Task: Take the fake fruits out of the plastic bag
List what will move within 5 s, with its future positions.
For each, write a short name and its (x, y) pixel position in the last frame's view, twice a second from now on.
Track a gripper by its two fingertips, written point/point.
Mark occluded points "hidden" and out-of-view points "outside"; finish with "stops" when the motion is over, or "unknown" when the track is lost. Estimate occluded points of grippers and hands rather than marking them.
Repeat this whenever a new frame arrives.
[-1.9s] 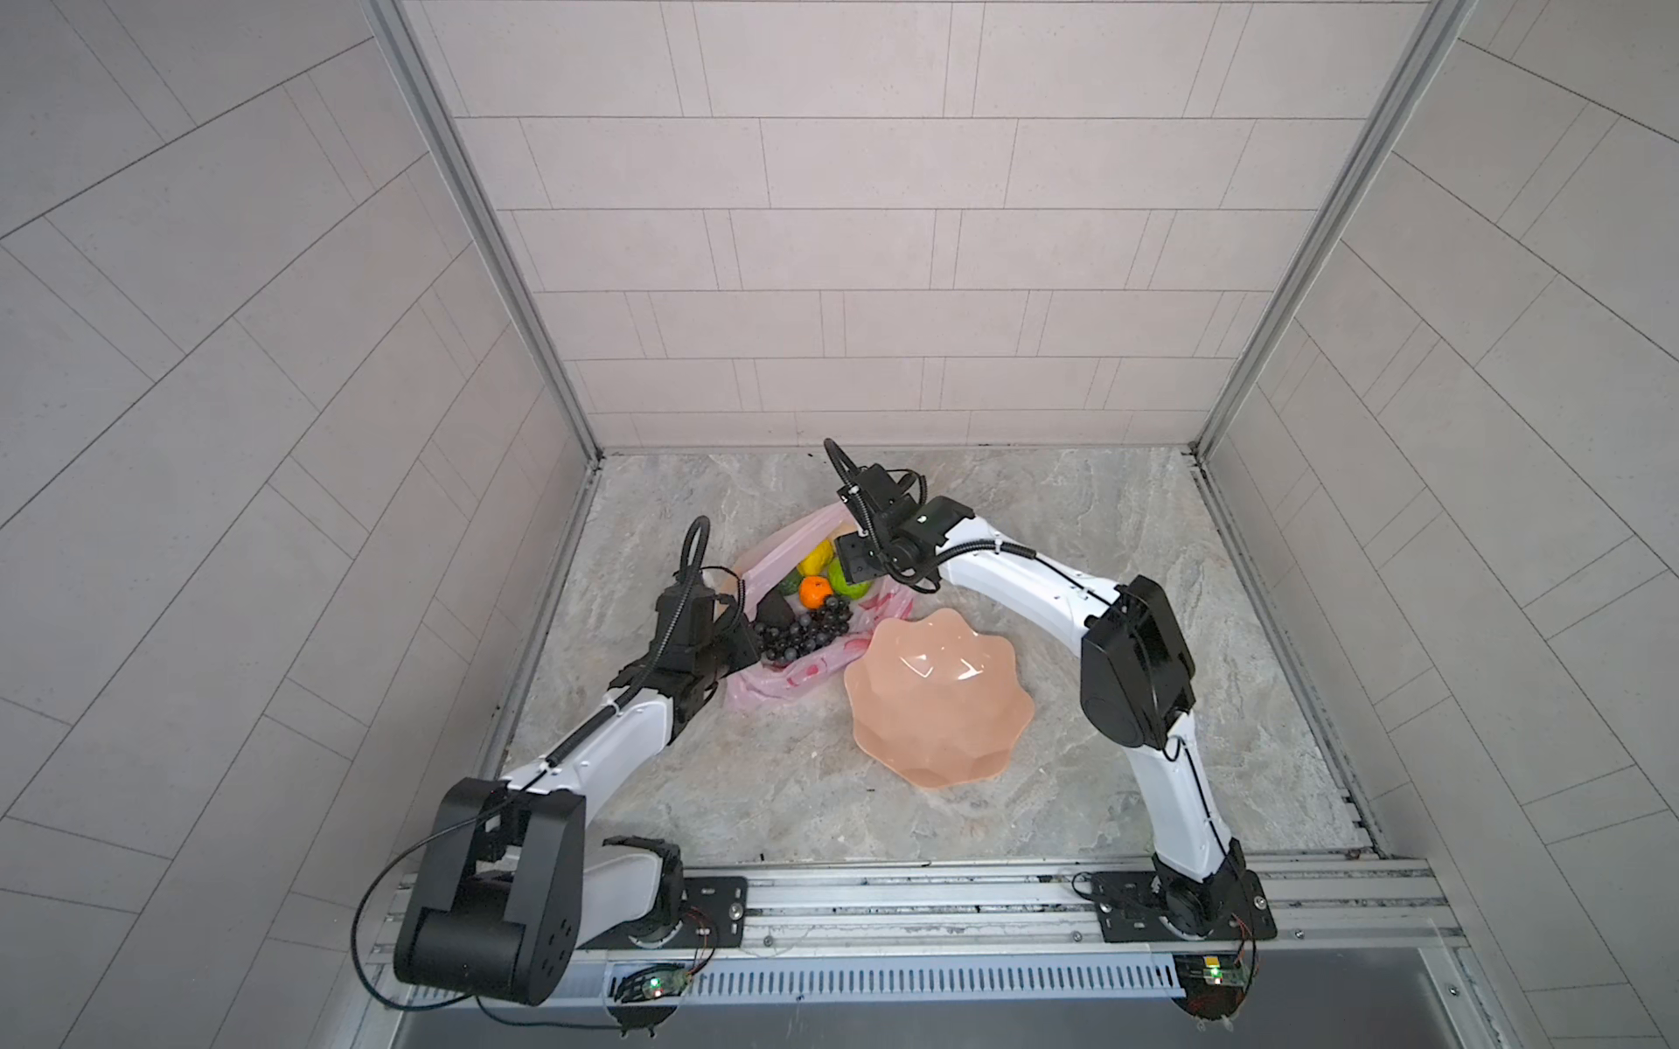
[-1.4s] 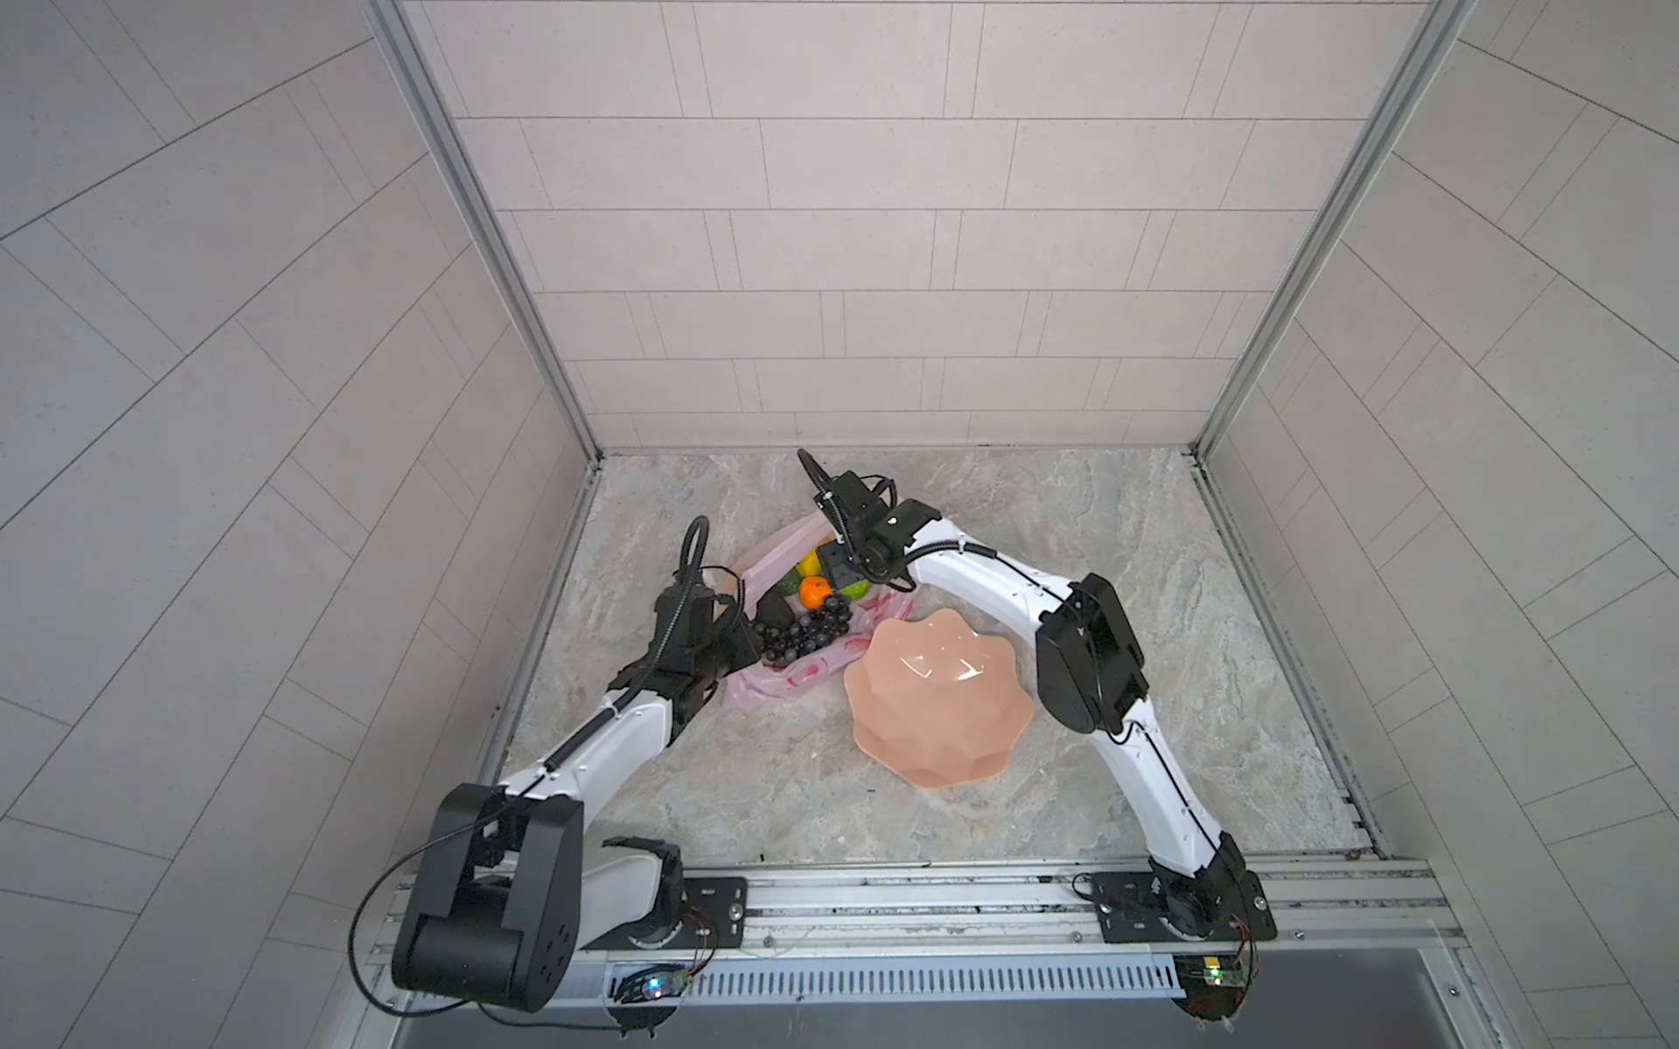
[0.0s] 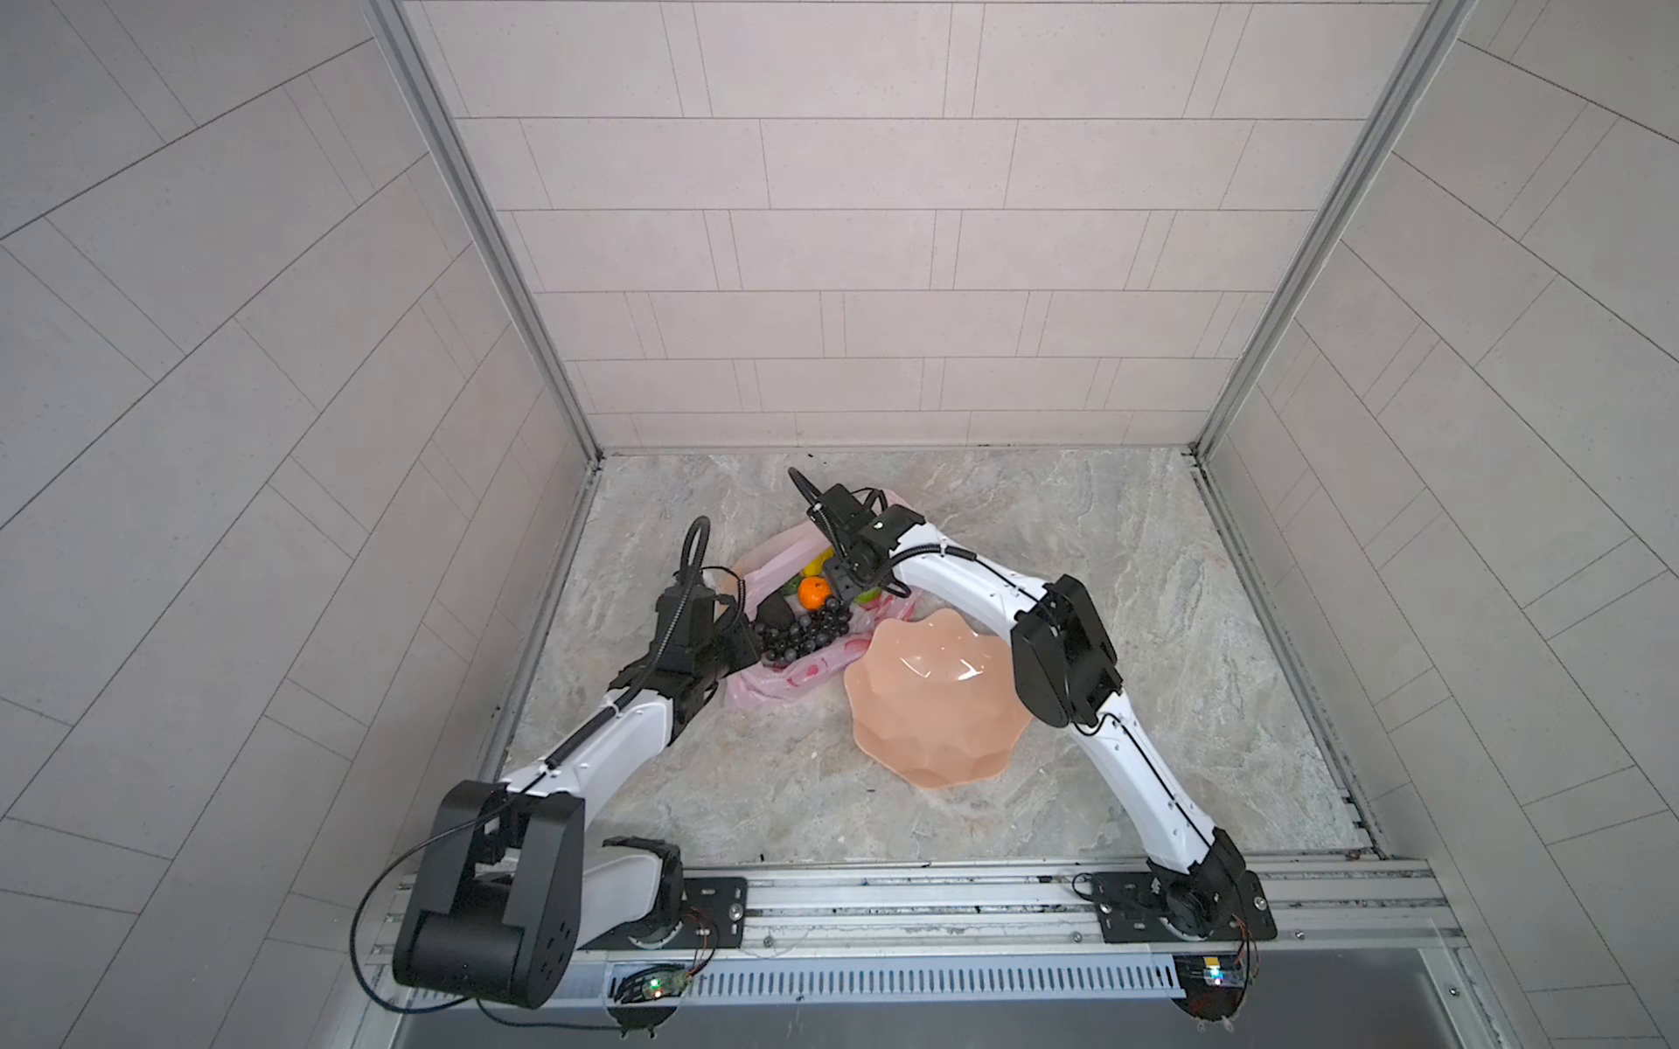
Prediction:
bumpy light green fruit: (858, 582) (866, 580) (897, 577) (932, 656) (914, 686) (908, 690) (930, 688) (948, 690) stops
right gripper: (837, 582)/(866, 595) (845, 569)/(863, 593) (887, 559)/(897, 587) (920, 635)/(930, 668) (903, 665)/(916, 697) (897, 669)/(910, 700) (918, 667)/(931, 698) (935, 669)/(948, 701) (934, 661)/(949, 693) (925, 643)/(943, 677) (877, 594)/(891, 628)

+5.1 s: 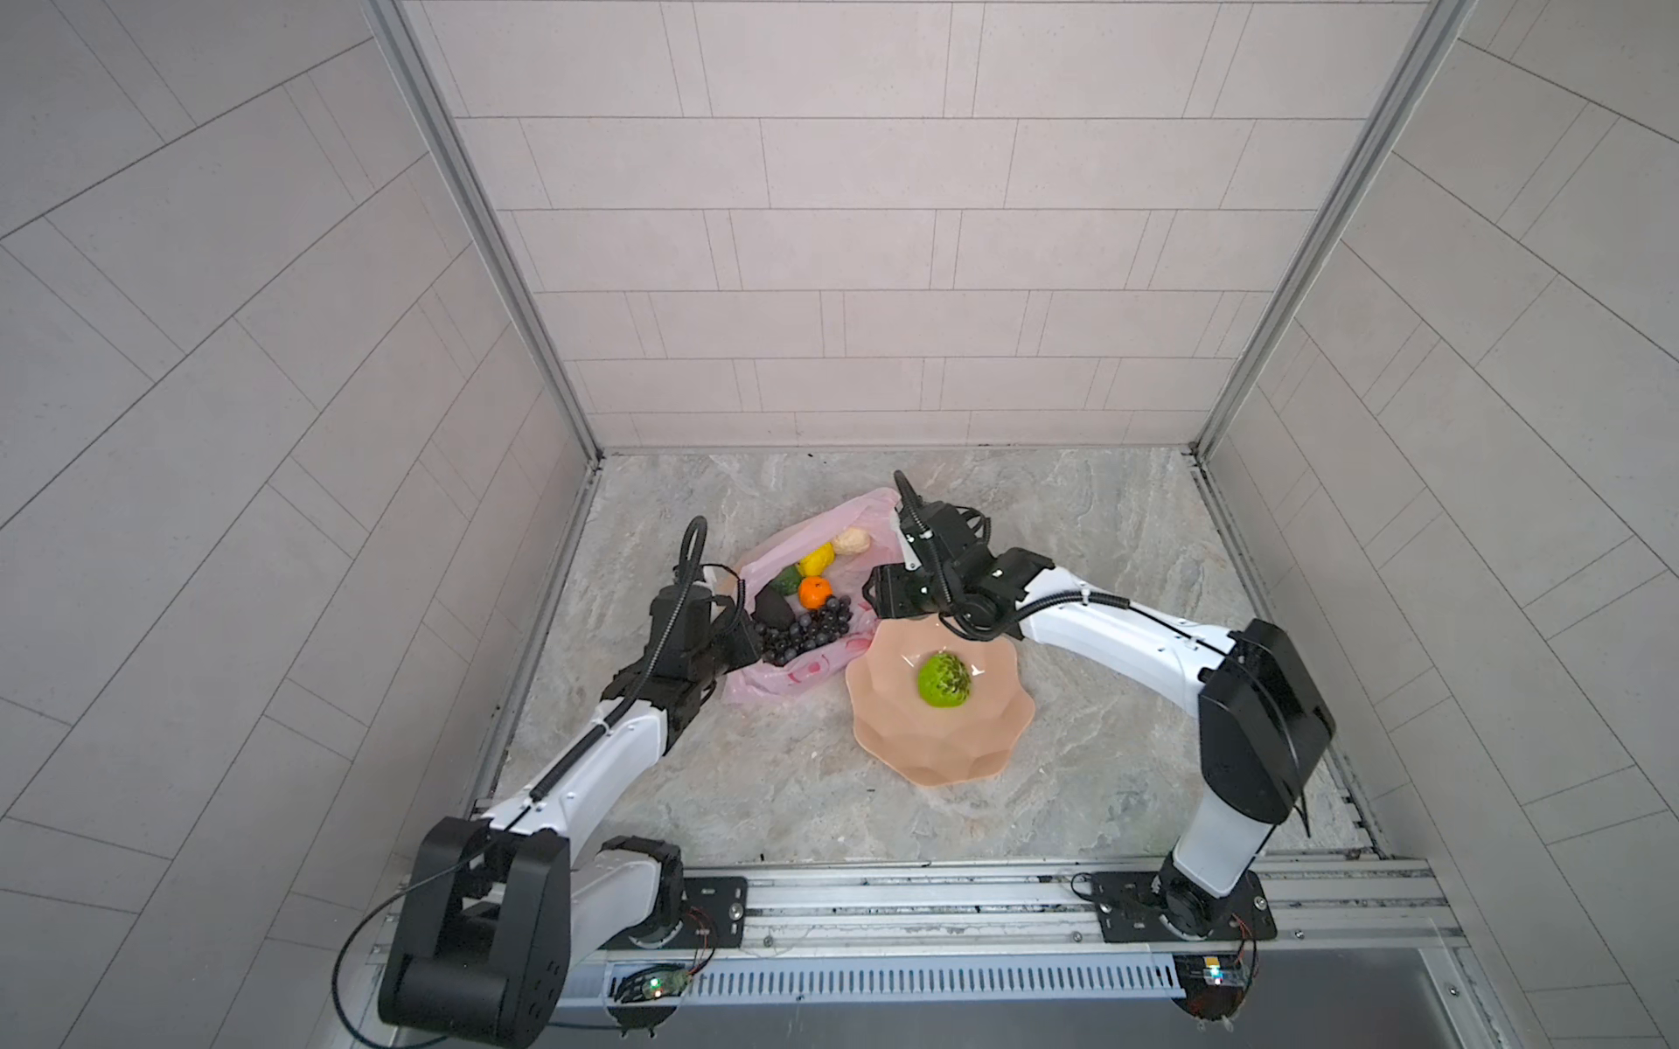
beige pear: (850, 543) hidden hidden hidden hidden (842, 548) (861, 574) (885, 603) (930, 638) (967, 655) (960, 664)
right gripper: (866, 582)/(879, 616) (837, 553)/(845, 585) (842, 530)/(855, 553) (824, 522)/(842, 545) (824, 524)/(842, 545) (837, 532)/(853, 556) (856, 556)/(874, 581) (881, 582)/(901, 608) (928, 615)/(949, 644) (967, 631)/(988, 660) (962, 636)/(985, 668)

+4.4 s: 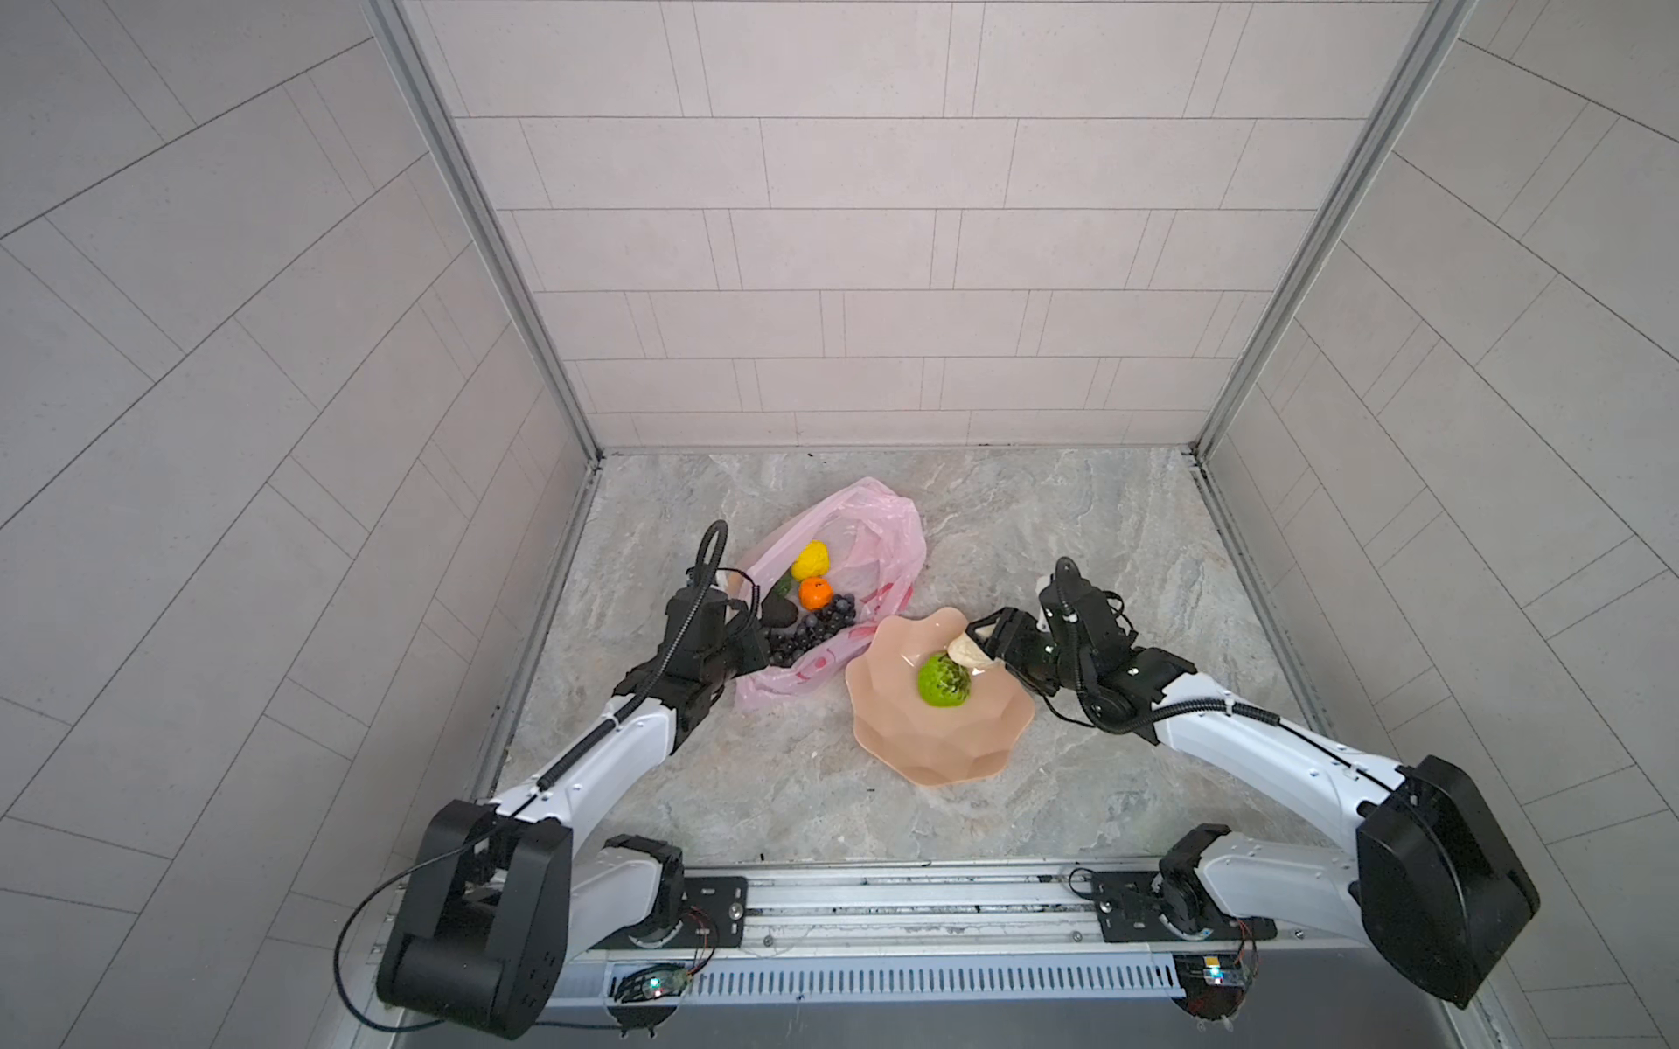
bumpy light green fruit: (942, 679) (931, 690) (921, 700) (911, 709) stops
beige pear: (968, 653) (962, 662) (955, 672) stops
right gripper: (968, 629)/(989, 658) (963, 635)/(985, 667) (959, 641)/(982, 675) (951, 648)/(975, 684) (932, 657)/(961, 691) (919, 641)/(943, 675) (880, 591)/(896, 622) (822, 571)/(836, 601) (786, 552)/(799, 581) (789, 545)/(802, 573) (810, 545)/(816, 570)

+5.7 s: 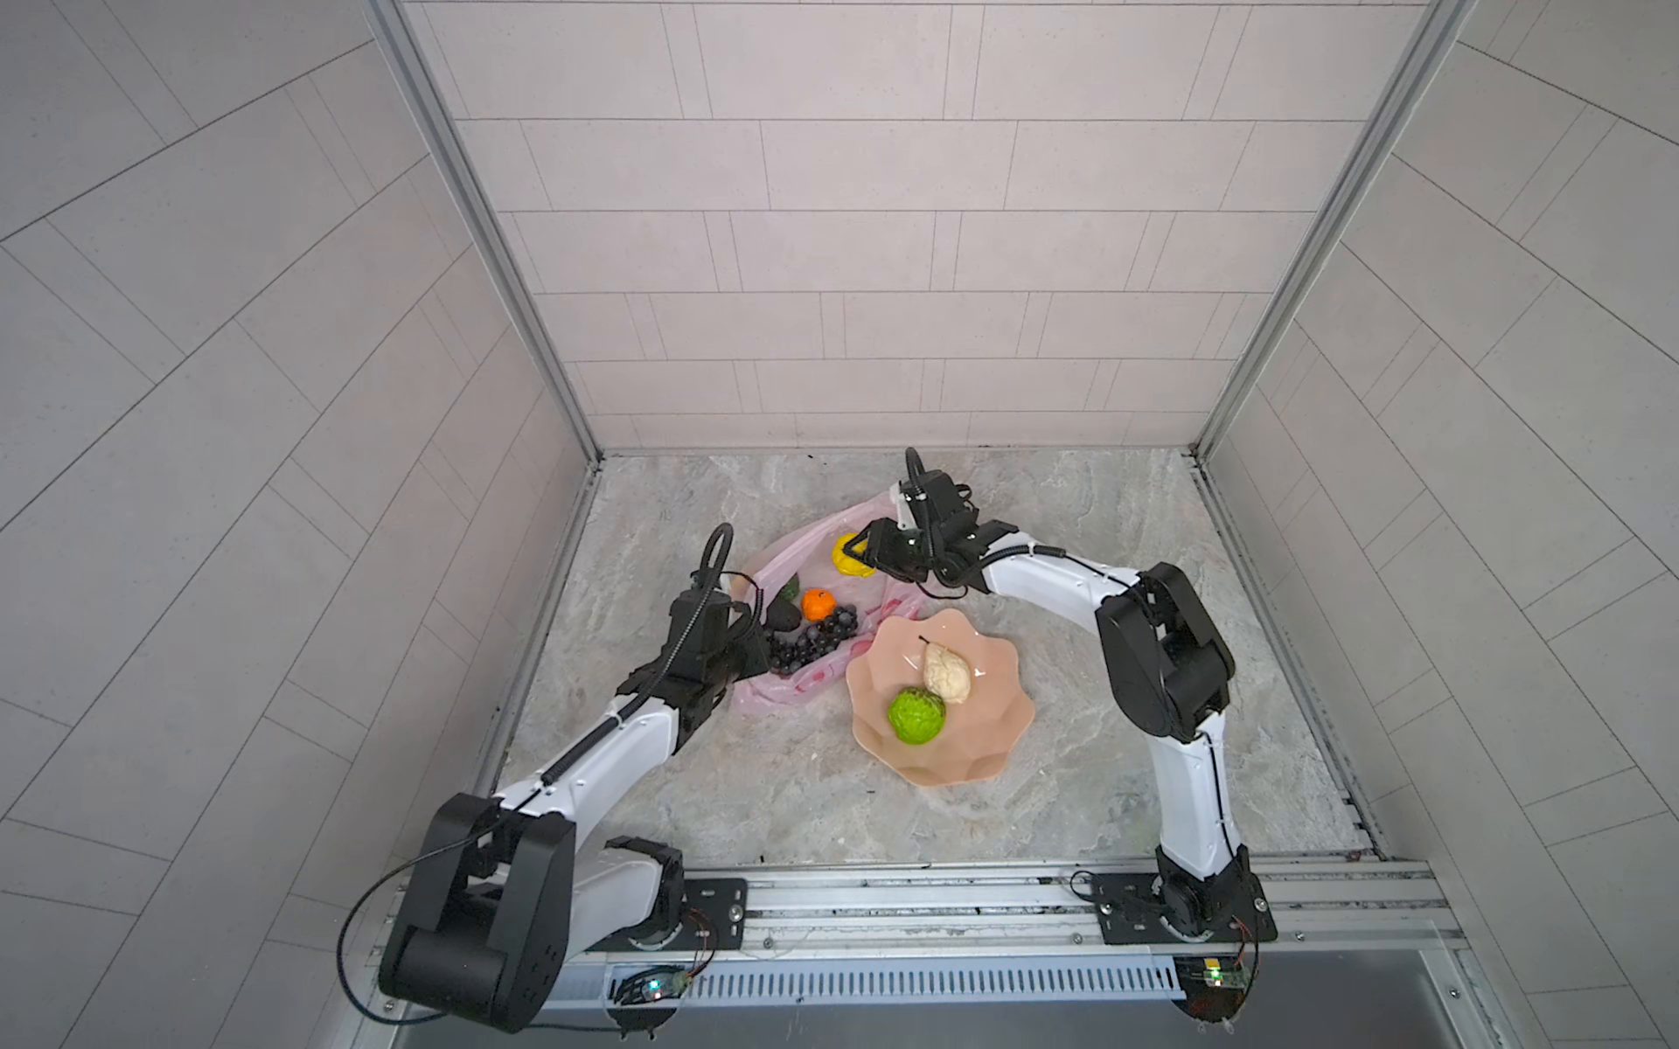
yellow lemon: (855, 556) (889, 585) (948, 639) (979, 687) (967, 721) stops
right gripper: (863, 535)/(845, 553) (900, 564)/(881, 582) (961, 618)/(939, 634) (992, 666)/(968, 682) (982, 698)/(956, 716) (971, 694)/(944, 712) (962, 690)/(938, 709) (969, 683)/(949, 706) (967, 674)/(952, 698) (963, 664)/(952, 688) (920, 633)/(919, 659)

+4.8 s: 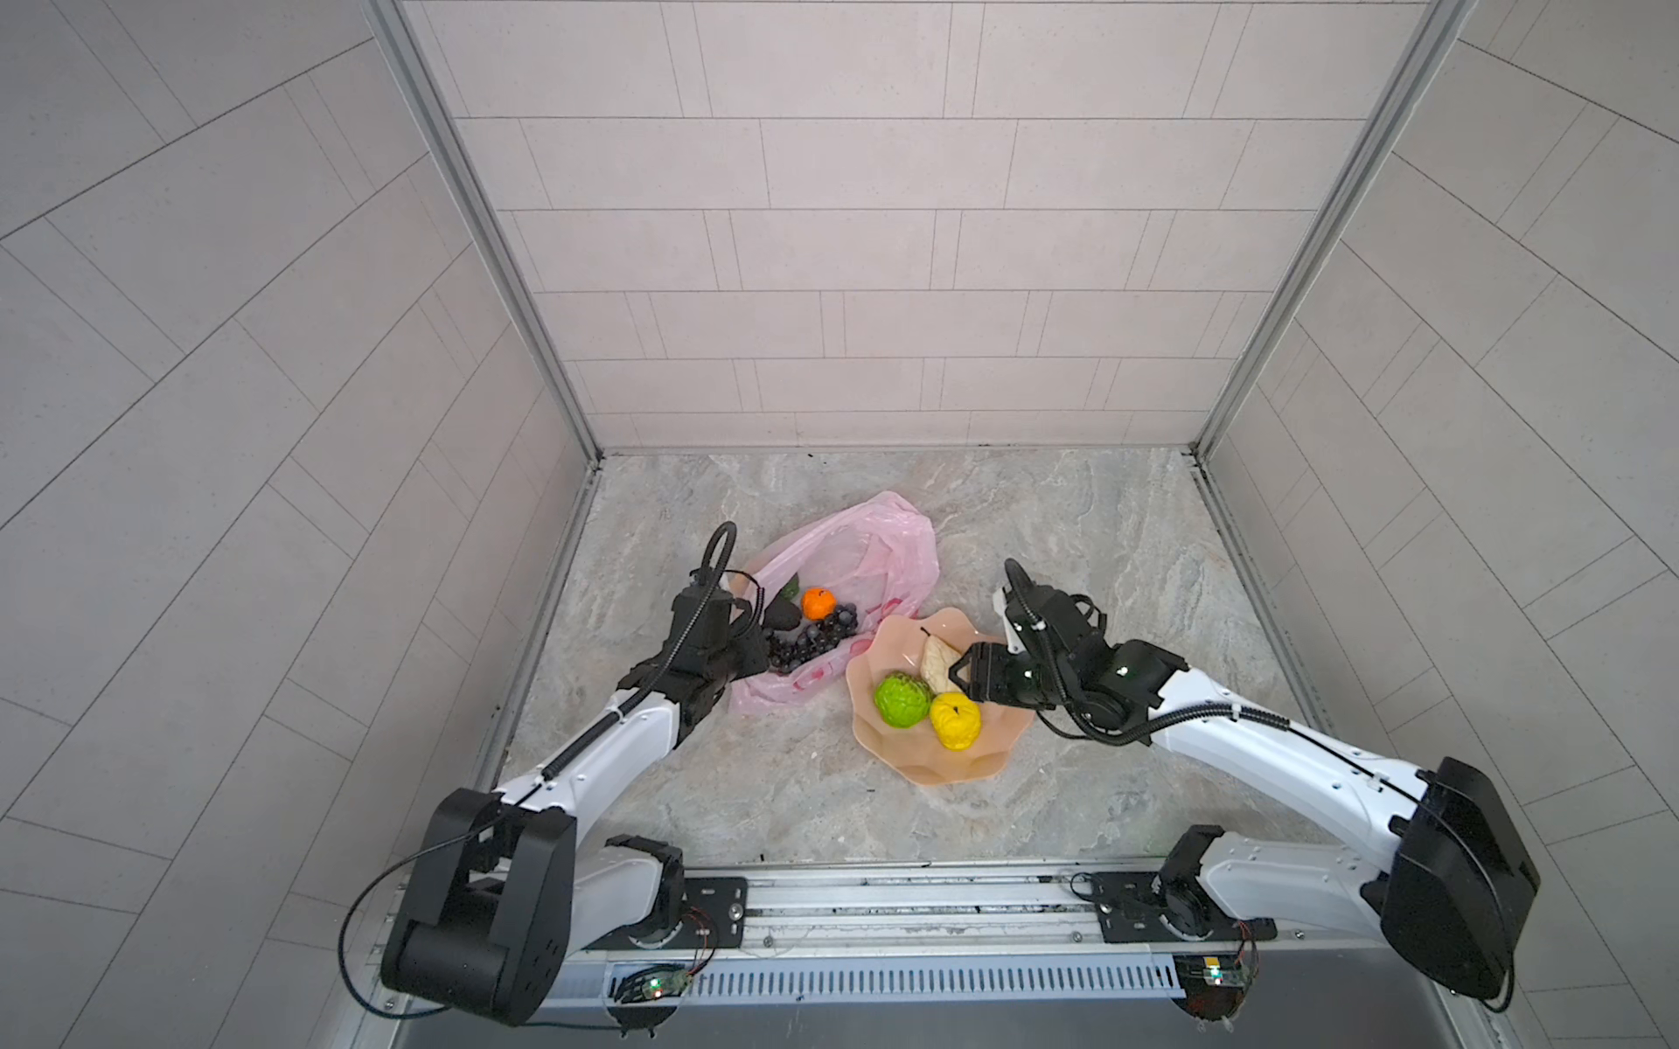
dark green avocado: (787, 590) (784, 585) (784, 582) (784, 580) (783, 578) (787, 580) (803, 574) (850, 577) (916, 606) (982, 643) (1000, 671)
right gripper: (960, 658)/(952, 682) (860, 595)/(868, 624) (798, 577)/(811, 611) (769, 566)/(792, 593) (765, 567)/(790, 591) (771, 569)/(792, 593) (784, 561)/(803, 590) (832, 564)/(847, 598) (895, 590)/(916, 629) (964, 627)/(985, 667) (981, 656)/(1002, 695)

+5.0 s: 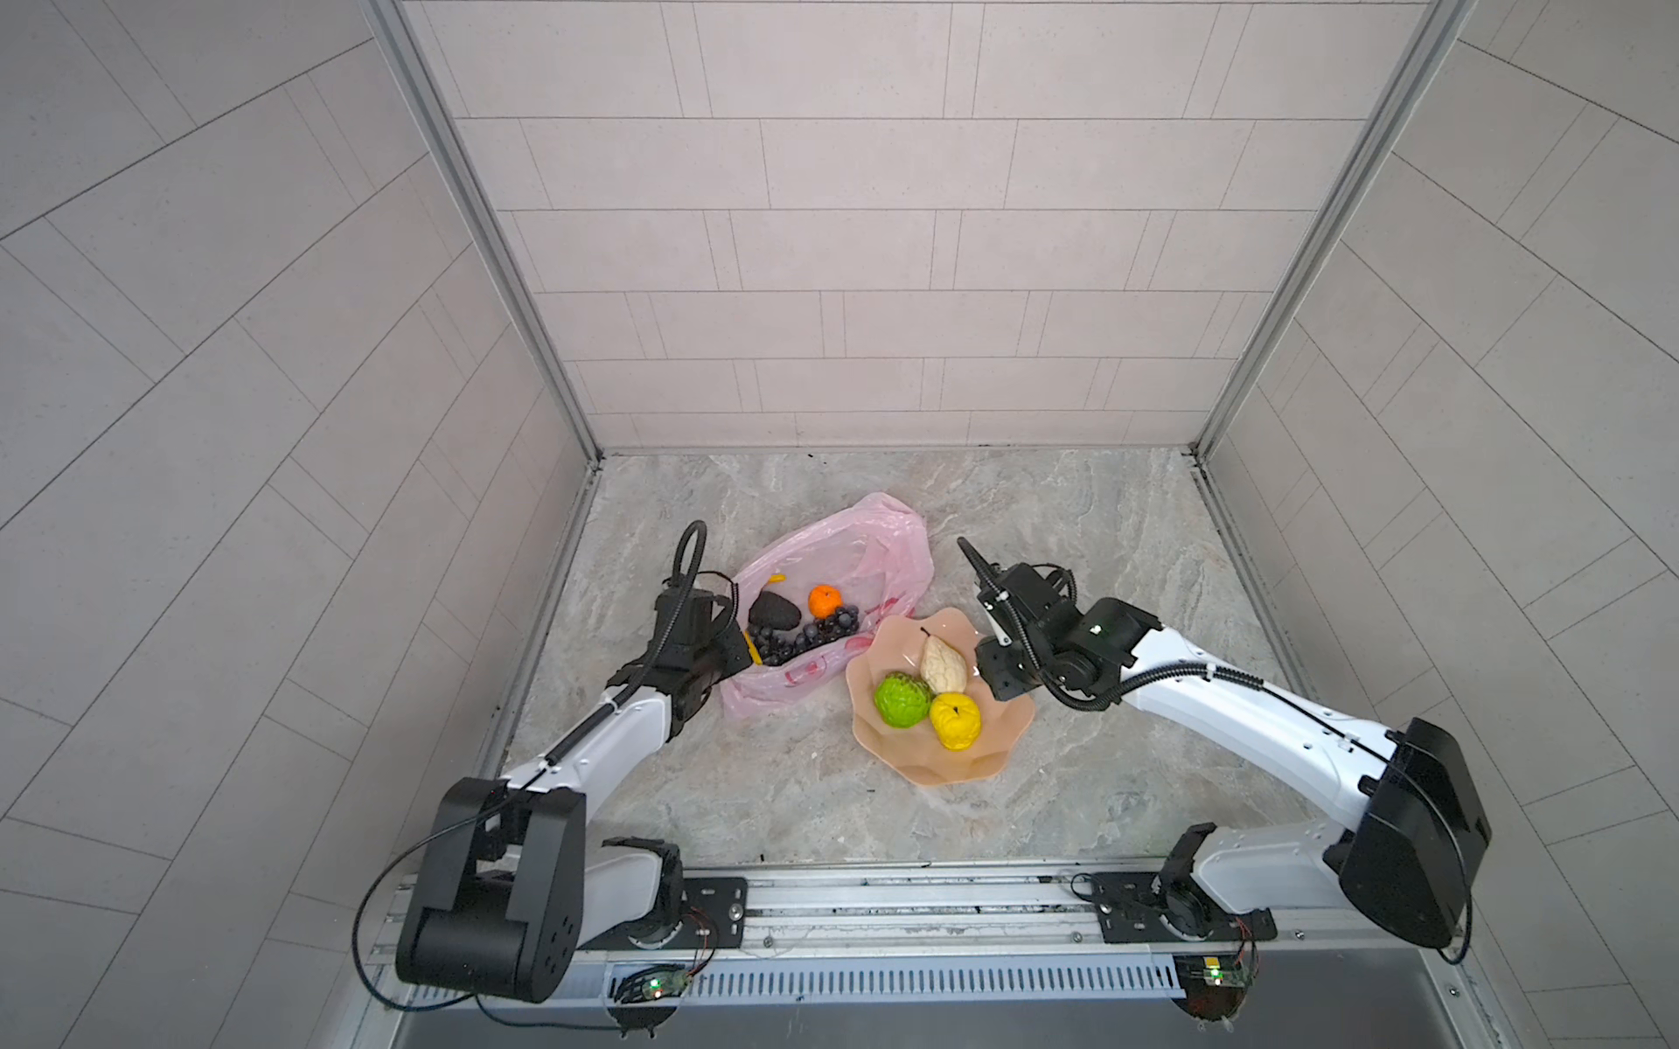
right gripper: (981, 656)/(1002, 695) (966, 656)/(987, 693) (958, 654)/(979, 692) (958, 649)/(979, 688) (881, 637)/(910, 679) (792, 622)/(819, 656) (748, 606)/(771, 640) (747, 610)/(771, 642) (751, 602)/(774, 634) (767, 583)/(790, 614) (771, 575)/(793, 606)

